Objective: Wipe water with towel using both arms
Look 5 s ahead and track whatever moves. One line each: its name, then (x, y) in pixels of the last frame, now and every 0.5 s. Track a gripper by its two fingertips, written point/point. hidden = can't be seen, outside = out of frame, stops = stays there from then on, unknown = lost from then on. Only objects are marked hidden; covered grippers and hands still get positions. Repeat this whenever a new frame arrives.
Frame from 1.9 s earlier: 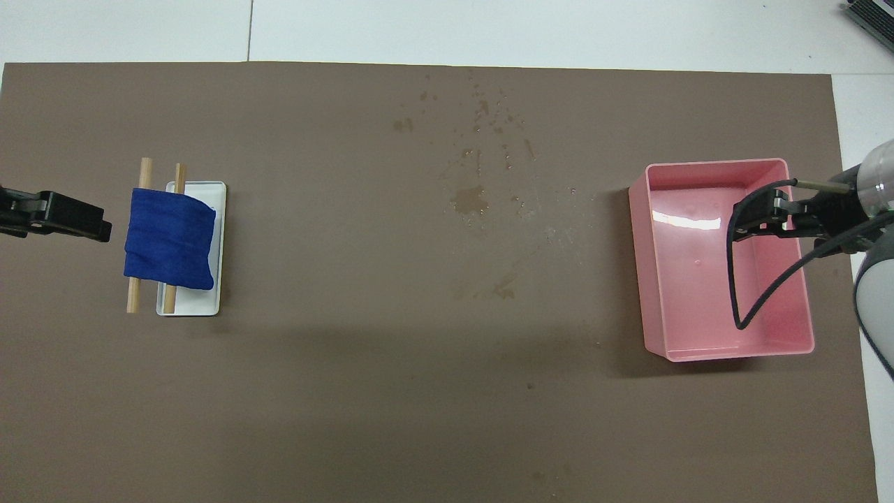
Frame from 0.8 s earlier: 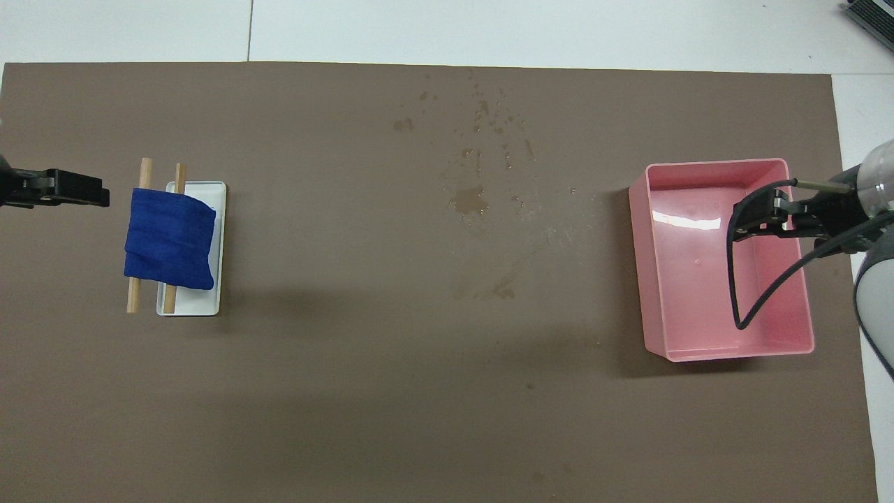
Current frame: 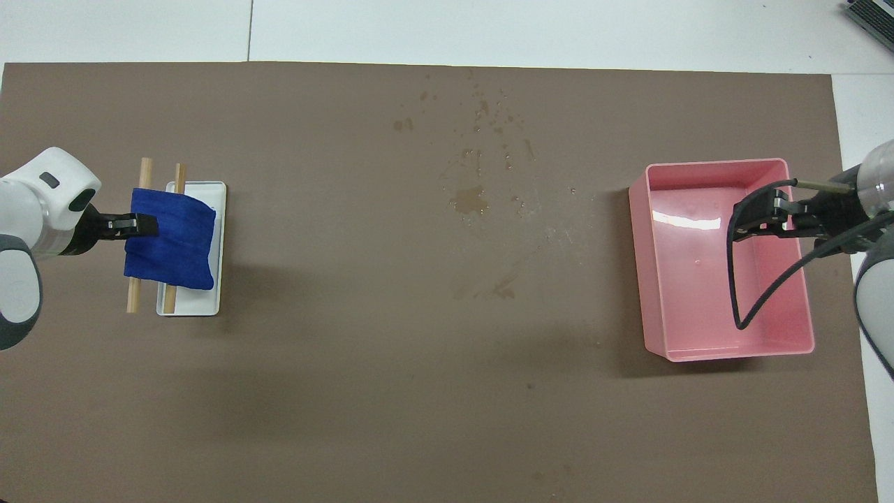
blue towel: (170, 239) (170, 239) (164, 235) (161, 231) (229, 216) (328, 205) (392, 196) (409, 191) (409, 191) (409, 188) (436, 182)
robot's left gripper: (153, 228)/(108, 232) (146, 229)/(126, 231) (134, 229)/(130, 229) (133, 217)/(129, 219) (200, 199)/(197, 203) (308, 180)/(307, 186) (367, 163)/(368, 169) (377, 160)/(378, 166) (377, 160)/(378, 166) (377, 155)/(378, 161) (409, 151)/(411, 157)
robot's right gripper: (814, 248)/(737, 234) (814, 248)/(737, 234) (814, 248)/(737, 234) (814, 248)/(737, 234) (814, 248)/(737, 234) (814, 248)/(737, 234) (814, 248)/(737, 234) (814, 248)/(737, 234) (810, 251)/(736, 236) (685, 247)/(640, 194) (548, 216)/(544, 144)

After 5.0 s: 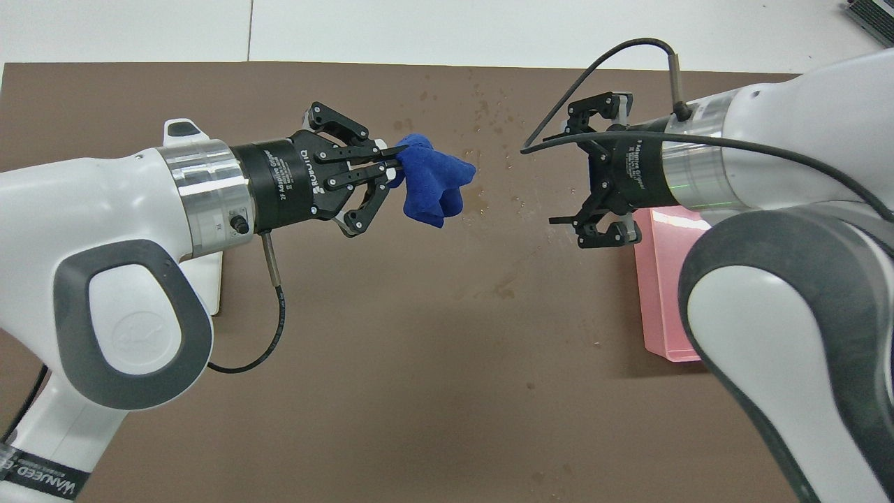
blue towel: (433, 180) (464, 195) (488, 205) (489, 199) (494, 188) (486, 165) (460, 152) (450, 171) (460, 197) (486, 222) (511, 272)
robot's left gripper: (404, 150)/(406, 156) (452, 162)/(454, 168) (484, 178)/(487, 184) (480, 174)/(483, 180) (410, 116)/(441, 178) (319, 85)/(344, 164) (292, 155)/(243, 201) (184, 213)/(109, 214) (108, 216)/(30, 218) (104, 225)/(28, 224) (126, 239)/(52, 235)
robot's right gripper: (556, 217)/(549, 146) (508, 213)/(513, 144) (475, 212)/(480, 163) (477, 195)/(480, 175) (492, 182)/(494, 164) (488, 158)/(487, 143) (461, 147)/(458, 134) (435, 175)/(431, 164) (451, 210)/(447, 199) (479, 235)/(474, 225) (503, 293)/(496, 284)

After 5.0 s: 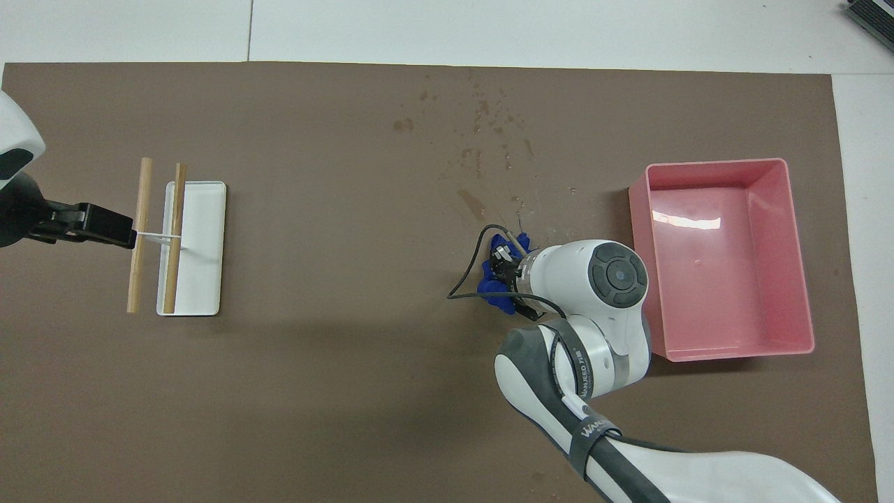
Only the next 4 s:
blue towel: (504, 272) (579, 265) (673, 249) (711, 256) (698, 283) (687, 295) stops
robot's left gripper: (128, 239)/(53, 235) (126, 242)/(51, 238) (108, 243)/(33, 242) stops
robot's right gripper: (500, 289)/(494, 279) (552, 293)/(543, 284) (679, 254)/(667, 246) (714, 266)/(702, 262) (720, 283)/(693, 276) (778, 250)/(719, 237) (825, 228)/(748, 223) (818, 234)/(739, 229) (821, 239)/(742, 234)

